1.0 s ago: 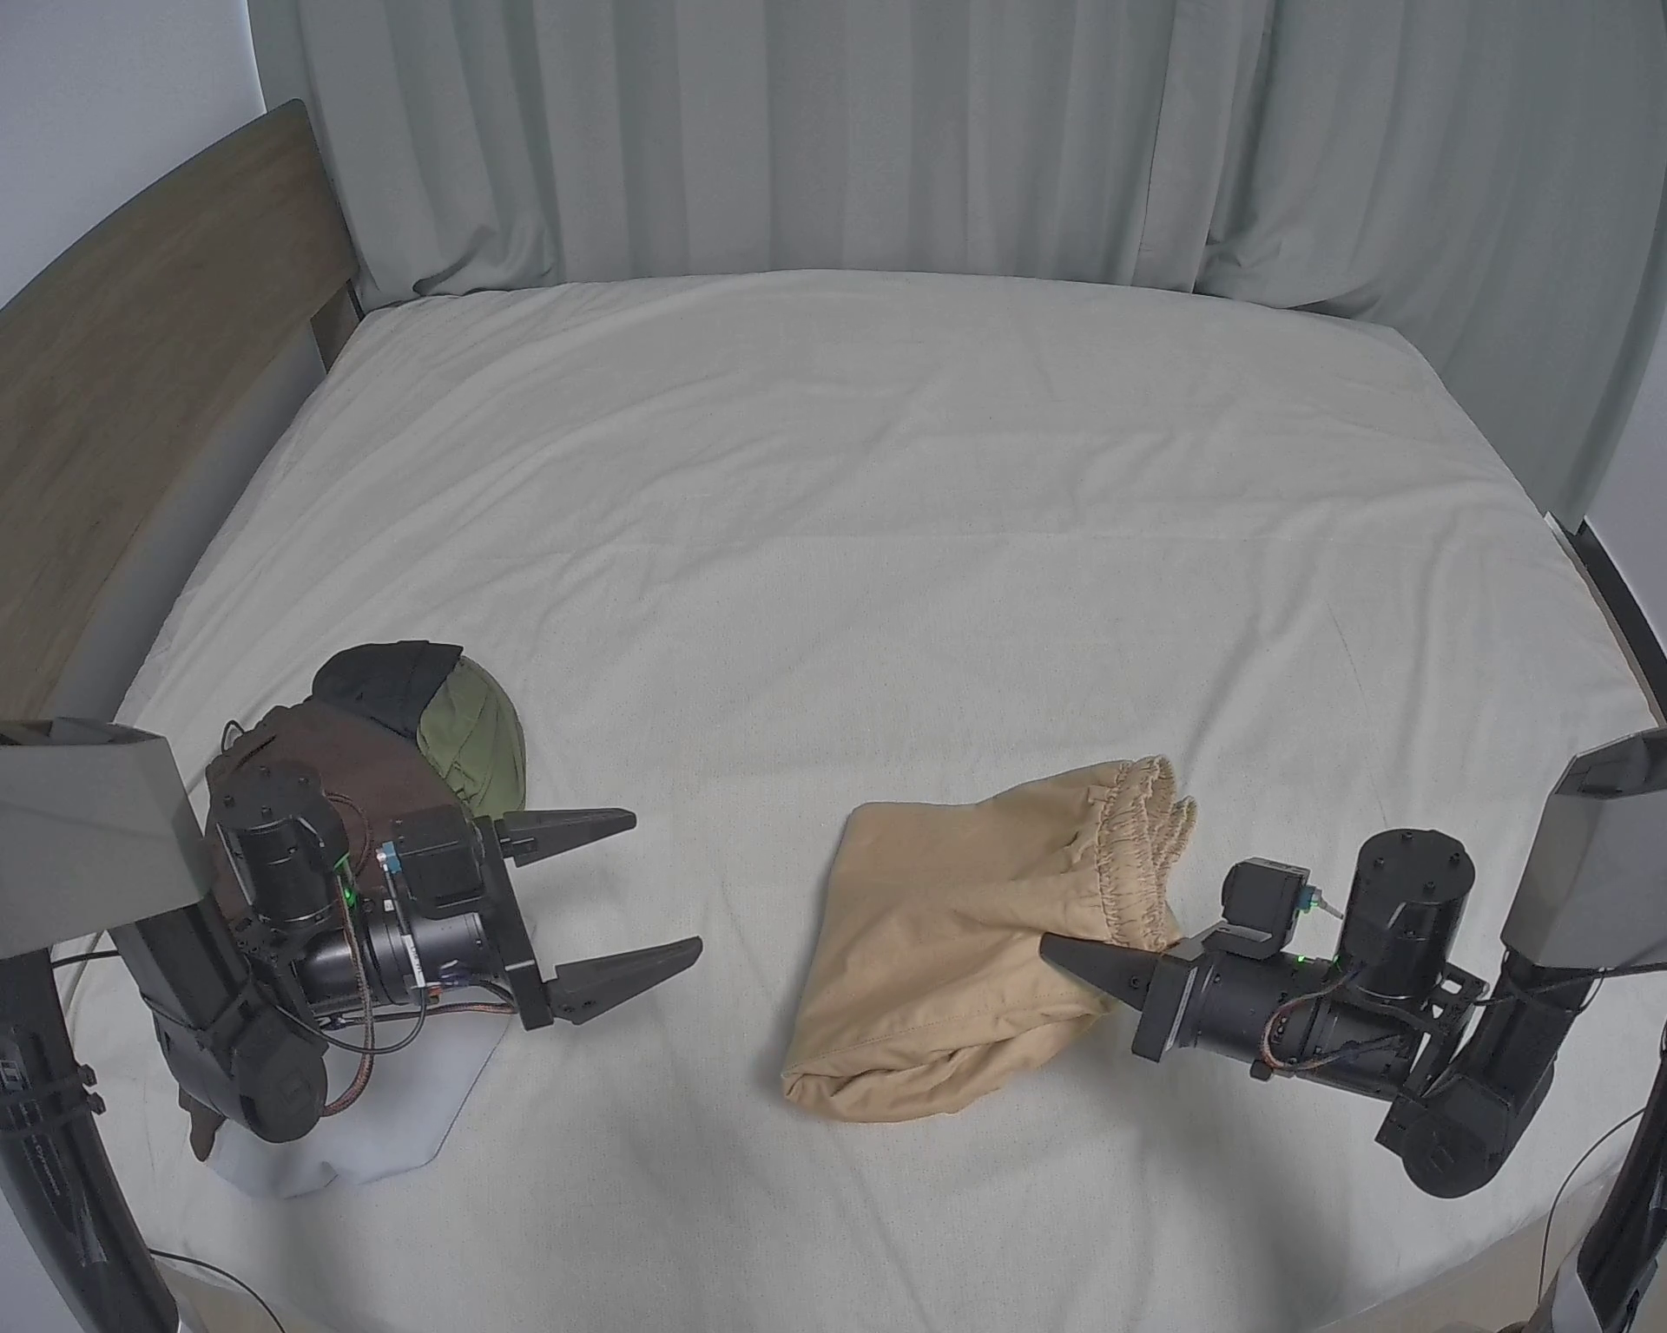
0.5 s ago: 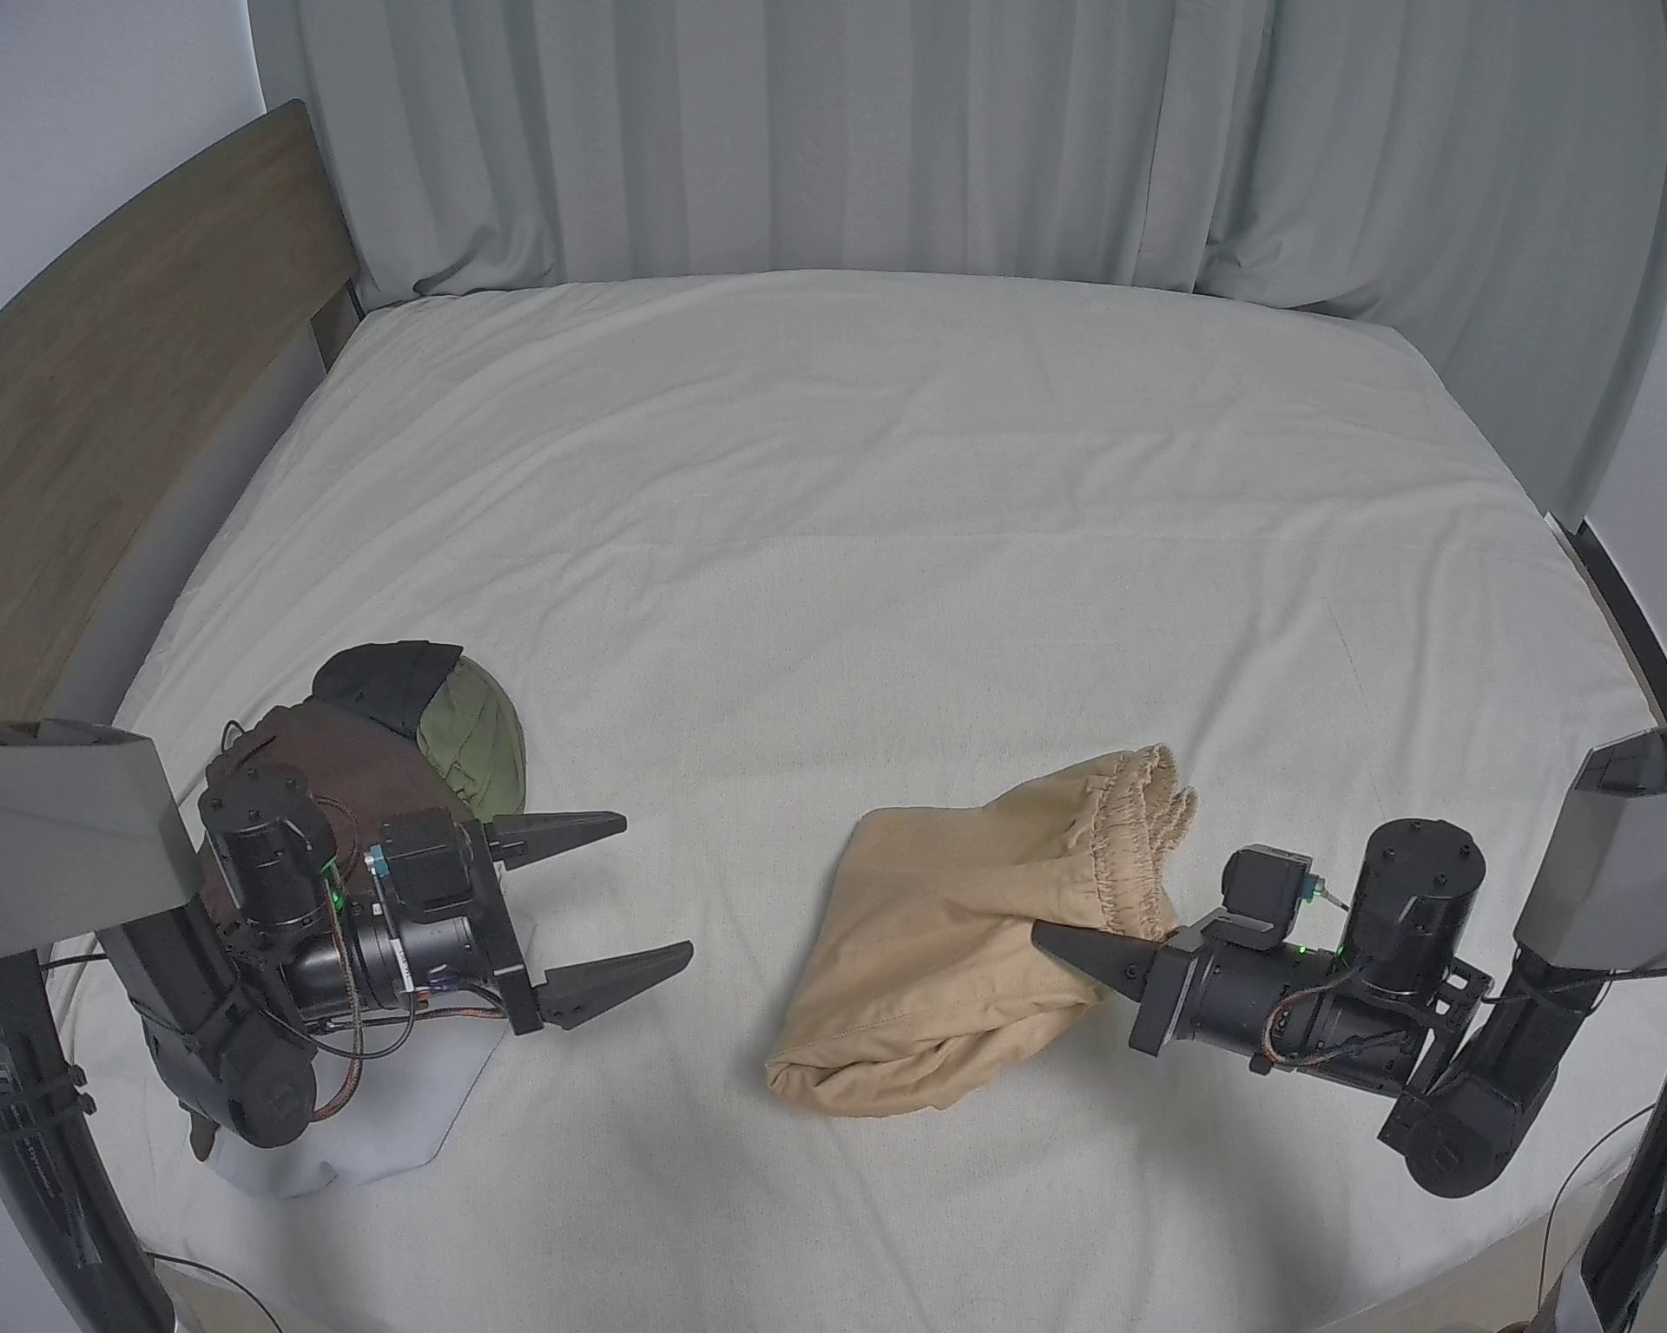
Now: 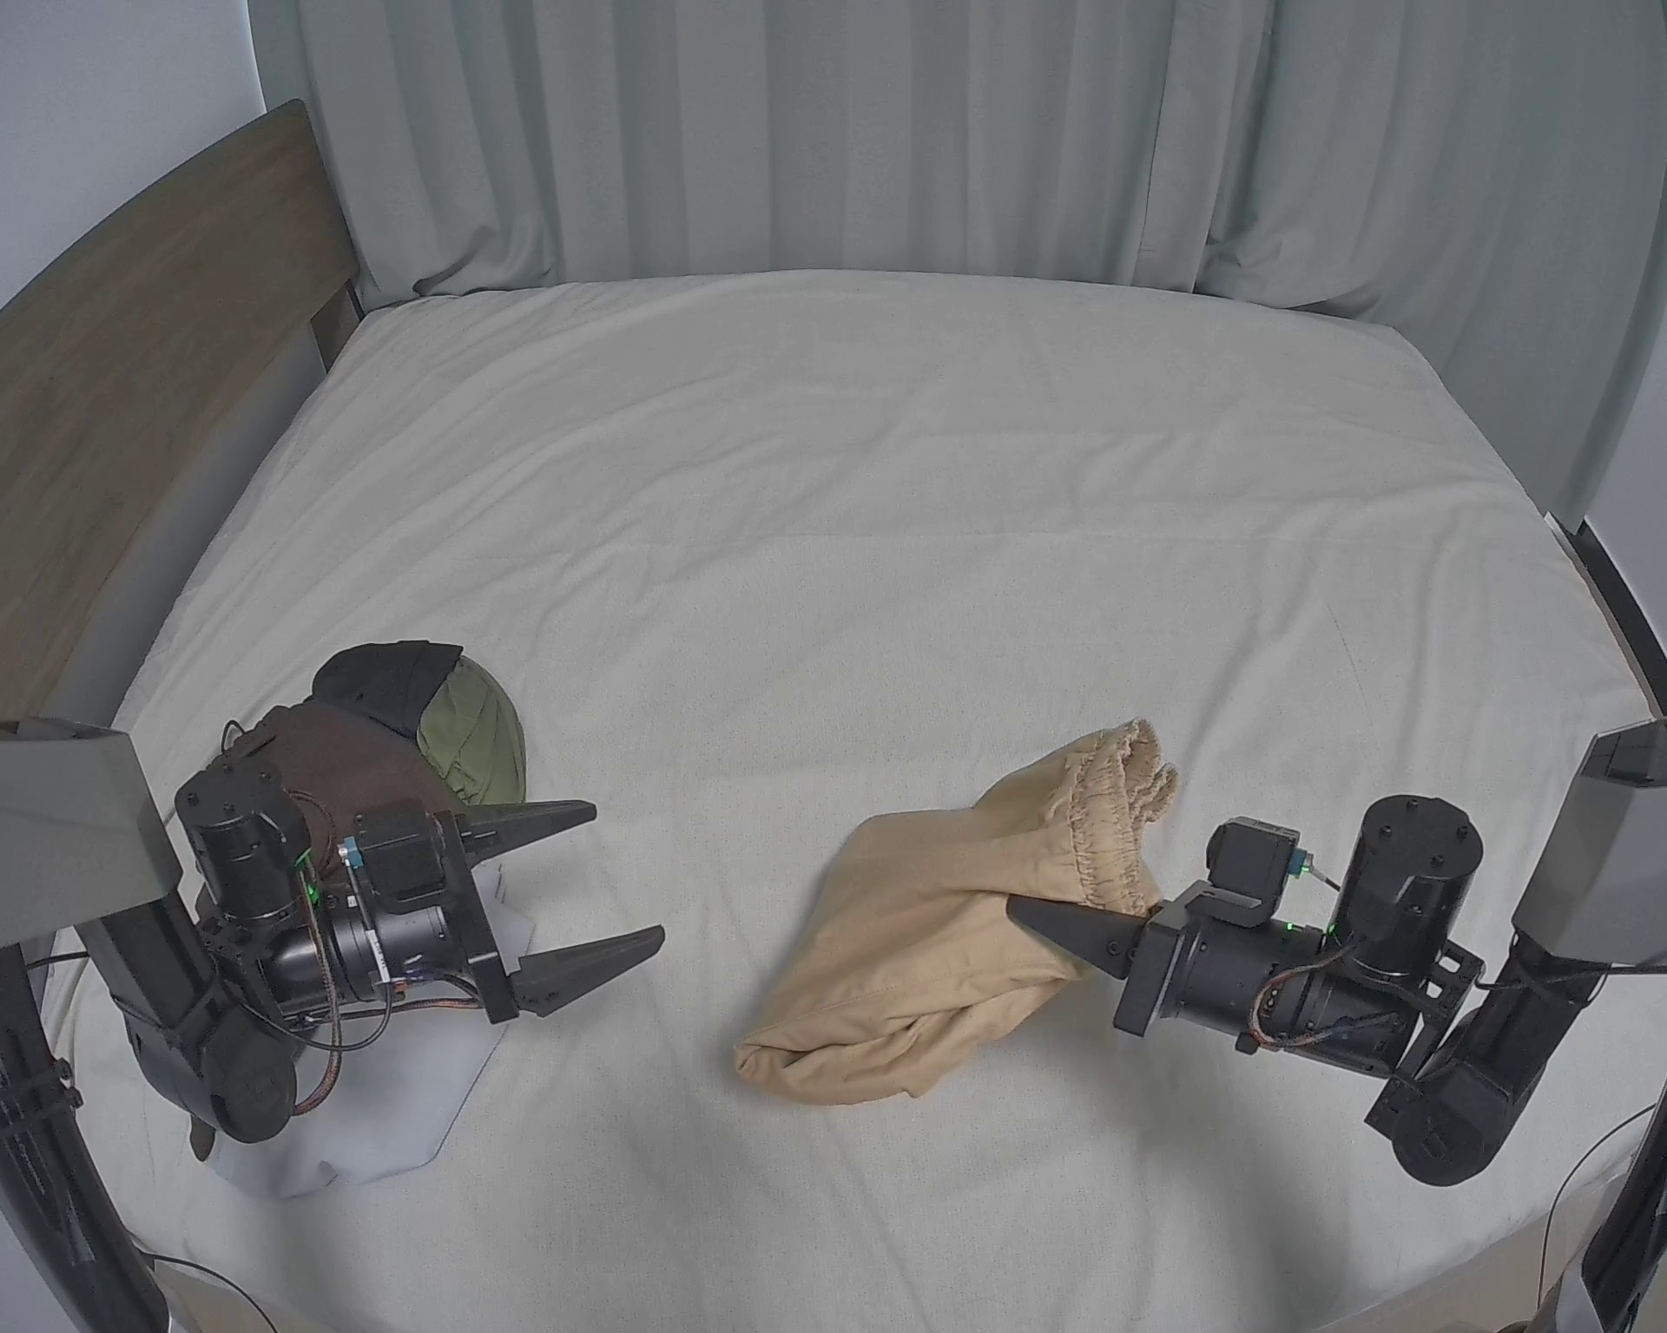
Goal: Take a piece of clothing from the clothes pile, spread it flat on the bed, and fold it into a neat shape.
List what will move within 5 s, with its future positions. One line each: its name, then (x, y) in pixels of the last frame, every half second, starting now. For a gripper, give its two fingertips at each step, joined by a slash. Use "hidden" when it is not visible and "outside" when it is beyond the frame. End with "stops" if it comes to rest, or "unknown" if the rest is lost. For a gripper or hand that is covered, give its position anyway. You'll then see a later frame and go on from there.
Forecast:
tan shorts: (953, 919) (933, 842) (913, 765) (900, 694) (898, 638) (897, 591) (890, 641) (892, 703) (899, 716) stops
robot's left gripper: (595, 816)/(659, 935) (570, 794)/(636, 914) (564, 790)/(630, 910) (560, 792)/(626, 912) (551, 800)/(617, 920) stops
robot's right gripper: (1014, 894)/(1025, 889) (999, 795)/(1008, 792) (983, 706)/(991, 704) (973, 632)/(979, 633) (960, 587)/(966, 589) (949, 513)/(955, 517) (947, 628)/(954, 630) (964, 718)/(972, 719) (973, 756)/(982, 756) (965, 789)/(1021, 784) (1036, 763)/(1092, 760)

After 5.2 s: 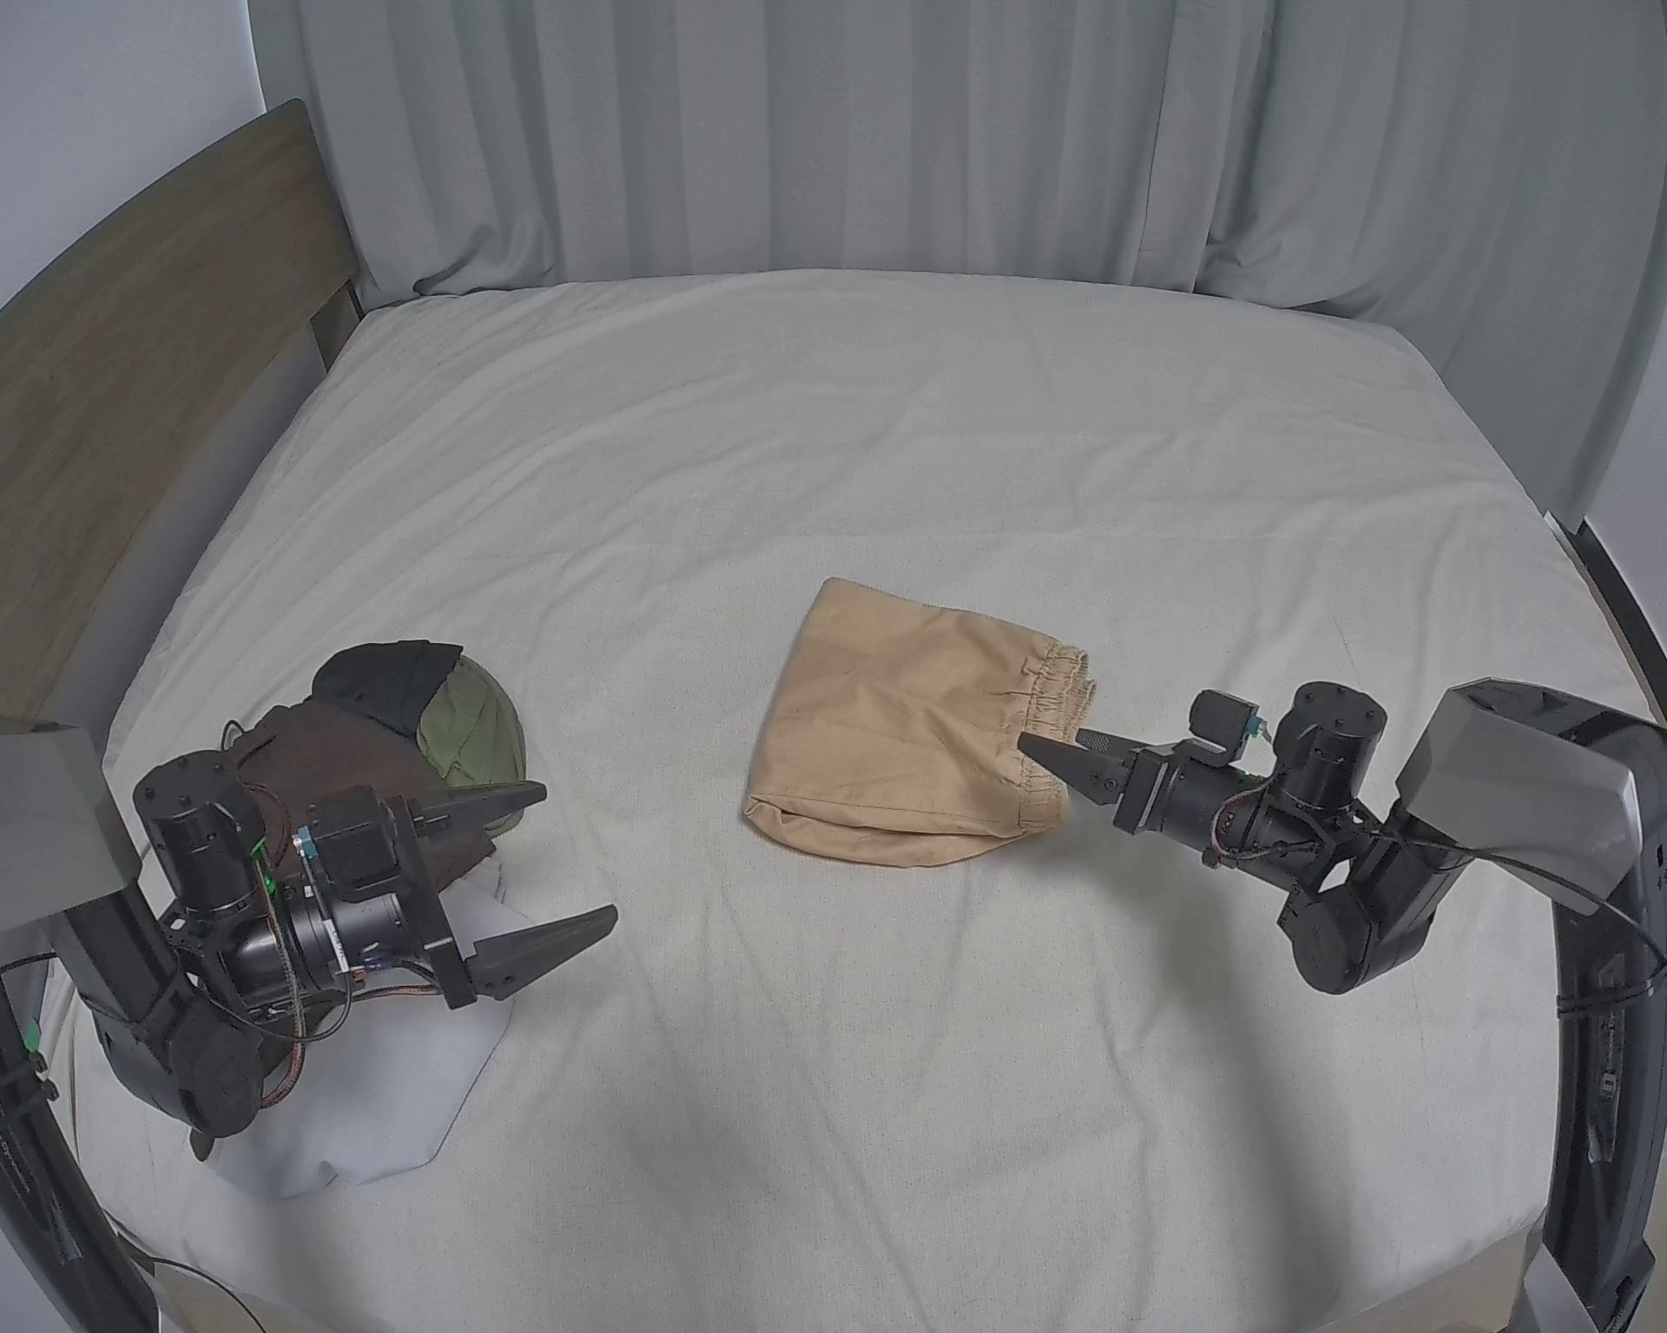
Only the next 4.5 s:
robot's left gripper: (546, 797)/(612, 915) (546, 795)/(612, 913) (547, 800)/(614, 919) (553, 818)/(619, 941) (617, 845)/(679, 1026) (478, 861)/(556, 1145) (247, 937)/(348, 1195) (190, 1125)/(314, 1293) (85, 1109)/(208, 1187) (76, 1117)/(195, 1184)
robot's right gripper: (1025, 735)/(1081, 730) (964, 743)/(1022, 733) (965, 781)/(1024, 771) (994, 747)/(1056, 731) (1109, 689)/(1187, 637) (1428, 664)/(1486, 579) (1659, 894)/outside (1550, 1132)/(1633, 1048) (1582, 1102)/(1665, 1050) (1566, 1121)/(1654, 1055)

